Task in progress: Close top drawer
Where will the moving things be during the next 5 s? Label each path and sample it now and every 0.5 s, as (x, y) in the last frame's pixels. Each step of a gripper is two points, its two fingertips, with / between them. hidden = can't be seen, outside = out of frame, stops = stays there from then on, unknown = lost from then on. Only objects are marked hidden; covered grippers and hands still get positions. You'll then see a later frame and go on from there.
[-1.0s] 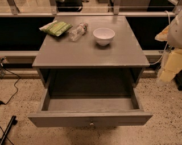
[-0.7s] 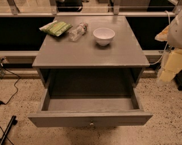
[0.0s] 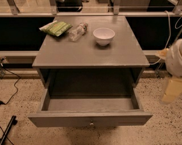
robot gripper with yellow fingers: (156, 54)/(163, 103) (156, 60)/(165, 108) (151, 70)/(159, 113) (143, 82)/(150, 118) (135, 99)/(140, 117) (134, 108)/(135, 113) (134, 110)/(135, 114) (134, 113)/(135, 116) (135, 114)/(136, 118) (134, 113)/(135, 117) (134, 112)/(135, 116)

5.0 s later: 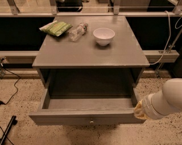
grey top drawer: (91, 97) (91, 96) (91, 95) (91, 94) (90, 94) (91, 93) (91, 89) (91, 87) (91, 84) (91, 81) (91, 78)
robot gripper with yellow fingers: (134, 112)/(135, 116) (134, 110)/(135, 114) (133, 110)/(135, 114) (133, 110)/(134, 114) (132, 110)/(133, 114) (129, 111)/(131, 115) (123, 110)/(124, 114) (115, 107)/(117, 110) (110, 102)/(111, 105) (108, 98)/(109, 101) (105, 95)/(106, 98)

